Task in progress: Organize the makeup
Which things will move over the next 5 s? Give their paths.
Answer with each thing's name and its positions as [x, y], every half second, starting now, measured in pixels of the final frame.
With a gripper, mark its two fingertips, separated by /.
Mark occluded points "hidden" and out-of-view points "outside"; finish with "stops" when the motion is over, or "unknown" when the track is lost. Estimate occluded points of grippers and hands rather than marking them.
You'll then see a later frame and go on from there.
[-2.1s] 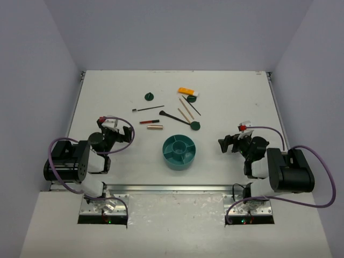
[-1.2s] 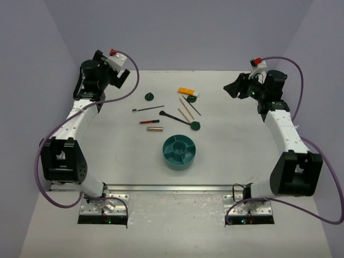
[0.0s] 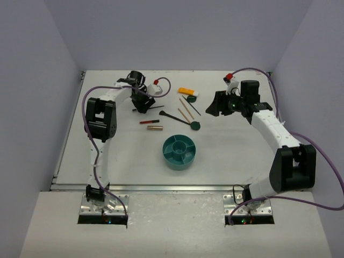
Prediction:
black brow comb brush: [147, 109] [146, 105] [147, 101] [152, 89] [159, 86] [161, 90] [162, 93] [162, 93] [162, 94] [162, 96] [162, 97]
robot's left gripper: [143, 105]/[146, 112] [142, 108]/[142, 108] [144, 107]/[144, 107] [149, 90]/[149, 90] [156, 91]/[156, 91] [157, 93]/[157, 93] [158, 96]/[158, 96] [159, 97]/[159, 97] [159, 97]/[159, 97] [158, 100]/[158, 100] [159, 100]/[159, 100]
robot's right gripper: [207, 111]/[215, 109] [205, 113]/[213, 111] [205, 113]/[214, 110] [183, 109]/[188, 92] [164, 98]/[163, 85] [164, 98]/[161, 86] [162, 96]/[160, 85] [162, 95]/[160, 86] [163, 98]/[161, 88] stops

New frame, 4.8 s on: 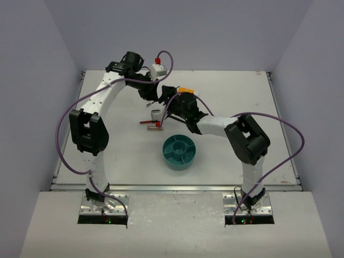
black brow comb brush: [162, 96] [163, 99] [164, 100] [181, 90] [183, 115] [178, 125] [175, 127] [171, 127] [169, 130] [171, 139] [172, 142]
robot's left gripper: [159, 100]/[159, 100] [159, 100]/[159, 100] [156, 91]/[162, 102] [134, 55]/[149, 64] [124, 87]/[139, 93] [127, 91]/[141, 98] [144, 95]/[152, 106] stops
robot's right gripper: [164, 97]/[162, 87] [163, 94]/[162, 91] [163, 93]/[163, 93] [178, 90]/[178, 90] [178, 128]/[178, 128] [170, 137]/[170, 137] [166, 136]/[166, 136] [164, 135]/[164, 135] [161, 141]/[161, 141] [162, 142]/[162, 140] [162, 144]/[163, 130]

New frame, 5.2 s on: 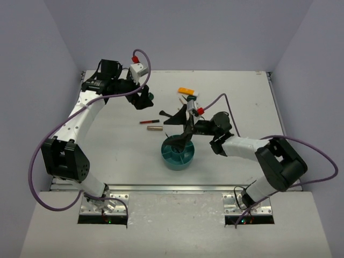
thin black liner brush: [192, 106] [192, 106] [192, 106] [192, 106] [192, 106] [194, 107] [194, 103] [186, 85] [173, 102] [171, 127] [171, 135]
robot's left gripper: [145, 91]/[153, 104] [133, 89]/[146, 99] [129, 92]/[142, 102] [128, 93]/[142, 102] [128, 95]/[142, 104] [127, 97]/[140, 106] [127, 98]/[140, 107] [128, 98]/[141, 107] [129, 96]/[142, 105] stops
robot's right gripper: [164, 141]/[164, 123] [186, 66]/[197, 61] [190, 103]/[197, 101] [190, 104]/[196, 101] [191, 105]/[195, 103] [193, 104]/[193, 104] [195, 106]/[195, 106] [189, 79]/[189, 79] [168, 114]/[168, 114] [174, 130]/[174, 130] [173, 136]/[173, 136]

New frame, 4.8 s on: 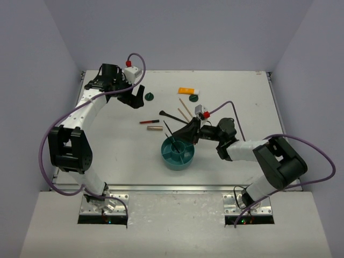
thin black liner brush: [170, 131] [172, 143] [173, 150] stops
large black powder brush: [174, 117] [174, 117] [174, 117] [174, 117] [174, 117] [174, 118] [174, 109] [175, 88] [178, 75] [183, 84] [186, 89]
tan makeup pencil: [187, 109] [187, 109] [187, 109] [187, 109] [187, 109] [187, 109] [192, 104] stops
tan makeup pencil: [184, 116] [184, 116] [184, 116] [184, 116] [184, 116] [184, 116] [194, 109] [196, 109] [197, 109] [197, 109] hidden
robot's left gripper: [130, 95]/[143, 105] [130, 97]/[143, 106] [132, 93]/[144, 103] [166, 97]/[167, 112] [171, 105]/[170, 119] [170, 114]/[170, 118] [170, 116]/[169, 117] [170, 99]/[170, 100] [173, 77]/[174, 78] [178, 88]/[178, 89] [180, 92]/[181, 93]
robot's right gripper: [172, 135]/[172, 135] [174, 140]/[174, 139] [176, 135]/[178, 123] [187, 111]/[194, 100] [190, 117]/[198, 107] [190, 118]/[198, 109] [191, 118]/[199, 109] [195, 110]/[206, 100] [196, 103]/[202, 85] [189, 97]/[187, 84] [186, 93]/[183, 84]

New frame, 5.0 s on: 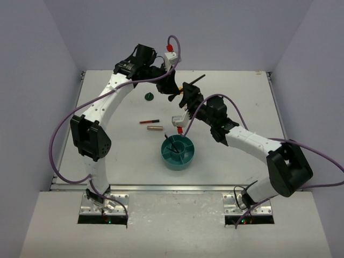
large black powder brush: [185, 88] [187, 94] [188, 100] [184, 110] [177, 123] [174, 134] [172, 141] stops
robot's left gripper: [180, 92]/[181, 93] [179, 97]/[179, 97] [165, 73]/[176, 84] [136, 78]/[150, 85] [134, 85]/[148, 94] [133, 86]/[148, 94] [133, 86]/[147, 95] [151, 104]/[154, 116] [158, 119]/[159, 130] [161, 126]/[161, 133] [162, 128]/[162, 130]
robot's right gripper: [186, 93]/[183, 84] [181, 88]/[181, 88] [189, 98]/[190, 96] [173, 119]/[173, 118] [168, 133]/[168, 133] [167, 136]/[167, 135] [166, 138]/[168, 132] [184, 101]/[188, 86] [185, 108]/[192, 96] [186, 110]/[193, 98] [186, 111]/[194, 99]

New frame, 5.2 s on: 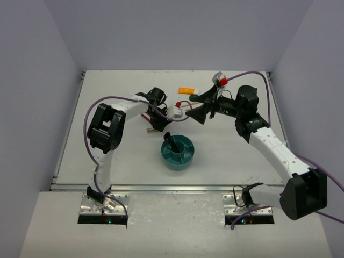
gold lipstick tube: [155, 130] [167, 109] [174, 99] [186, 127] [187, 133] hidden [187, 145] stops
red lip gloss with black cap: [149, 120] [148, 121] [146, 123] hidden hidden hidden [126, 137] [121, 140] hidden hidden hidden
robot's left gripper: [163, 128]/[163, 130] [175, 103]/[176, 105] [180, 92]/[181, 94] [191, 124]/[191, 126] [194, 131]/[193, 133] [197, 121]/[193, 135] [156, 58]/[160, 76] [133, 128]/[125, 142] [118, 144]/[108, 157] [112, 146]/[111, 146] [129, 105]/[129, 106]
robot's right gripper: [186, 112]/[194, 99] [188, 109]/[196, 98] [194, 100]/[206, 93] [199, 112]/[212, 105] [200, 115]/[214, 107] [201, 116]/[215, 108] [201, 113]/[214, 106] stops

